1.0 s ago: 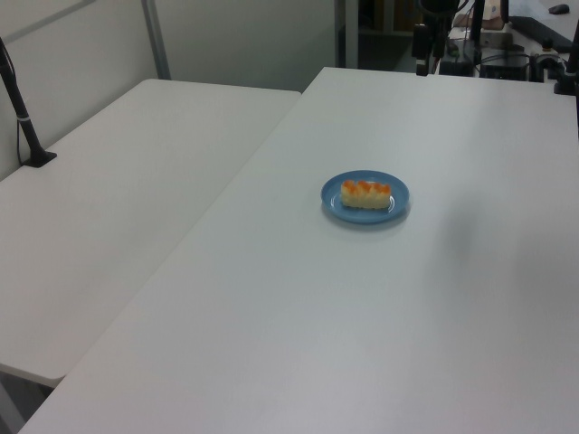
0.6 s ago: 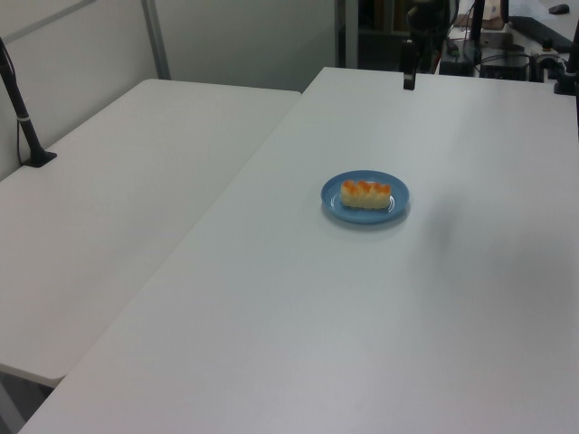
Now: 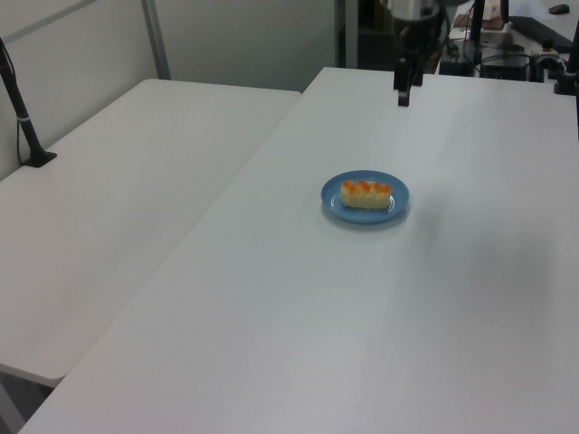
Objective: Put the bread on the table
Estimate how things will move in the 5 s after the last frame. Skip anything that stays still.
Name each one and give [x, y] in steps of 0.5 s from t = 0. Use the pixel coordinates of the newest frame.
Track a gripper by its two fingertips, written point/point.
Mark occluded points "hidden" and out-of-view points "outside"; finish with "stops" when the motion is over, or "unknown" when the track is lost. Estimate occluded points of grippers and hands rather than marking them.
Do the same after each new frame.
bread loaf: [365, 194] [365, 194] [365, 194] [365, 194] [365, 190] [380, 153] [398, 134] [400, 141] stops
gripper: [418, 86]/[405, 105] [392, 141]/[381, 162] [374, 179]/[360, 201] [373, 180]/[362, 200] [370, 190]/[365, 200] [382, 150]/[379, 158] [406, 126]/[403, 134] [404, 130]/[398, 147] [401, 99]/[391, 119] [417, 76]/[401, 96] [419, 75]/[403, 96]

